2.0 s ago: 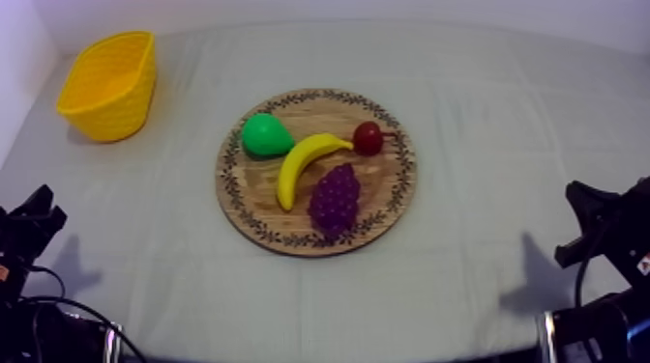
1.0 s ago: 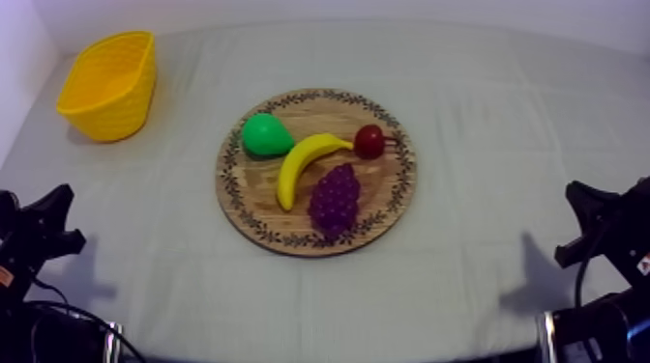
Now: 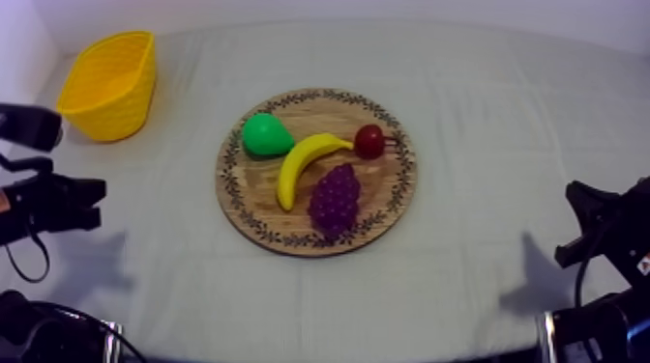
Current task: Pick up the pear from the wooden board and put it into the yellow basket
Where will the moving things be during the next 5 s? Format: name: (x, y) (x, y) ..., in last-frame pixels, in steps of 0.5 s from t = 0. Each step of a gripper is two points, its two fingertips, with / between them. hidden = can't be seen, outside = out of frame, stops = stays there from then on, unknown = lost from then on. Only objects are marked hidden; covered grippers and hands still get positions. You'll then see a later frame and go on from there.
green pear: (267, 136) (267, 136) (267, 136) (267, 136) (267, 136) (267, 136) (267, 136) (267, 136) (267, 136) (273, 126) (280, 113)
robot's left gripper: (103, 192)/(103, 192) (120, 139)/(120, 139) (185, 92)/(185, 92) (220, 90)/(220, 90) (225, 98)/(225, 98) (224, 88)/(231, 116) (224, 94)/(240, 144) (243, 111)/(261, 157) (247, 129)/(266, 168) (252, 137)/(269, 164) (254, 126)/(272, 154)

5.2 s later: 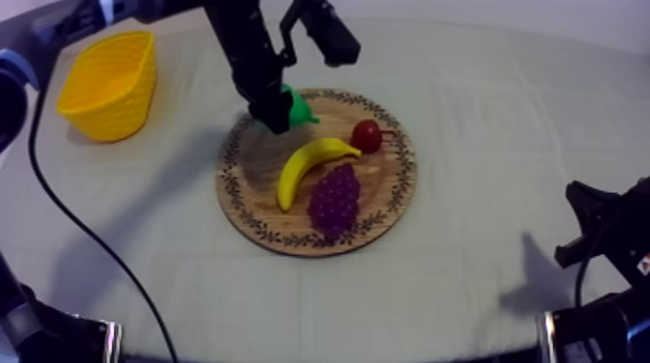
green pear: (282, 109) (261, 58) (196, 28) (115, 28) (88, 41) (89, 55) (115, 86) (117, 87) stops
robot's left gripper: (260, 107)/(279, 137) (248, 55)/(272, 89) (174, 38)/(201, 61) (91, 36)/(124, 41) (56, 56)/(89, 52) (73, 72)/(104, 67) (90, 91)/(128, 86) (81, 82)/(125, 76) (69, 59)/(114, 52) (66, 35)/(94, 29) (63, 48)/(75, 46)

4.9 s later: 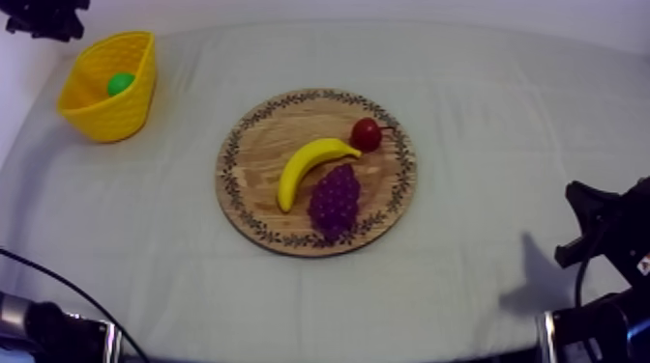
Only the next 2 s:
robot's left gripper: (66, 44)/(79, 41) (50, 84)/(58, 83) (50, 141)/(52, 141) (49, 181)/(50, 181) (58, 193)/(58, 193)

